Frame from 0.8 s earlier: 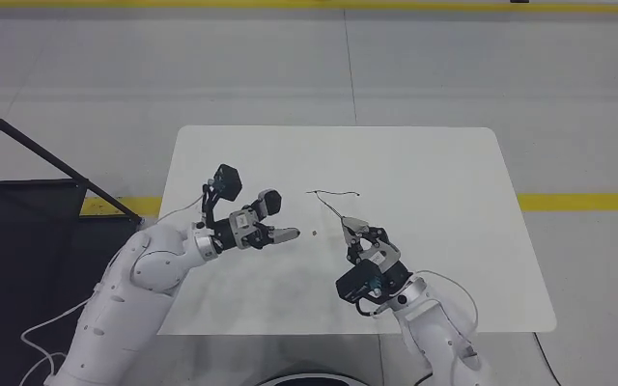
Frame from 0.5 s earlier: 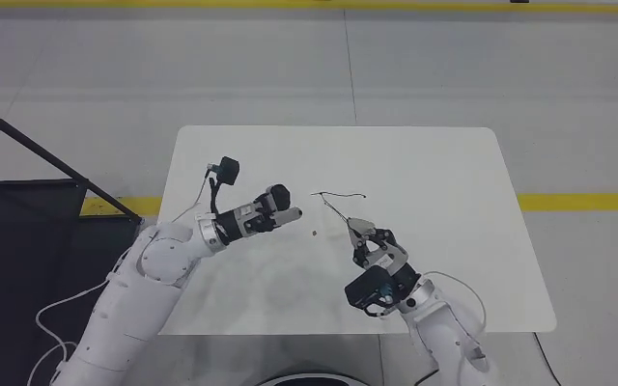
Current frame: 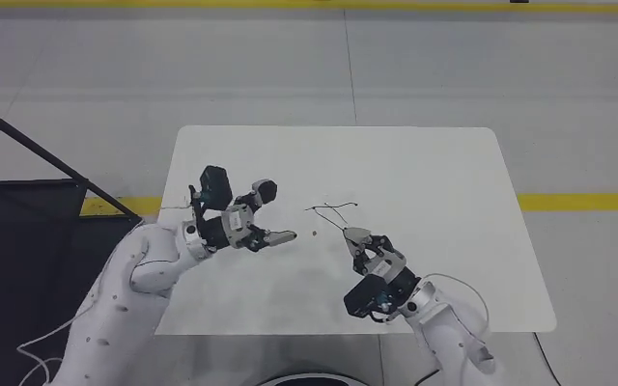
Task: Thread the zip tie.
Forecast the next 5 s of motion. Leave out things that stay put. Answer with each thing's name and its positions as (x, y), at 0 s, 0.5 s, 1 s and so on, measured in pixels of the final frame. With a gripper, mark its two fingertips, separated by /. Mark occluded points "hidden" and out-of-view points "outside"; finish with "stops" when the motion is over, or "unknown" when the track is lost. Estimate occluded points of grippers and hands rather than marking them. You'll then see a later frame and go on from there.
thin black zip tie: (330, 211) (332, 211) (332, 213) (333, 213) (331, 213) (330, 213) (332, 212) (340, 212) (350, 213) (357, 198) (353, 217)
robot's left gripper: (272, 181)/(295, 238) (262, 174)/(301, 235) (280, 174)/(310, 224) (300, 197)/(311, 219) (304, 202)/(313, 221) (307, 203)/(314, 217) (311, 211)/(311, 211) (309, 212)/(309, 213) (307, 217)/(307, 217) (305, 216)/(305, 217) (246, 175)/(284, 223)
robot's right gripper: (342, 229)/(343, 229) (344, 229)/(345, 229) (345, 230)/(345, 230) (346, 231)/(346, 230) (345, 231)/(345, 230) (343, 232)/(344, 232) (351, 228)/(352, 228) (373, 215)/(374, 215) (391, 208)/(392, 207) (391, 208)/(391, 208) (377, 228)/(378, 228)

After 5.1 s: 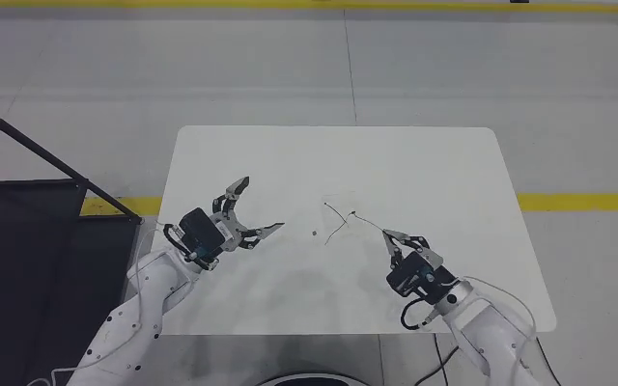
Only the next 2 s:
thin black zip tie: (351, 222) (345, 217) (338, 220) (334, 217) (333, 214)
robot's right gripper: (381, 230)/(381, 230) (378, 229)/(379, 229) (364, 232)/(364, 232) (359, 229)/(360, 229) (356, 224)/(356, 223)

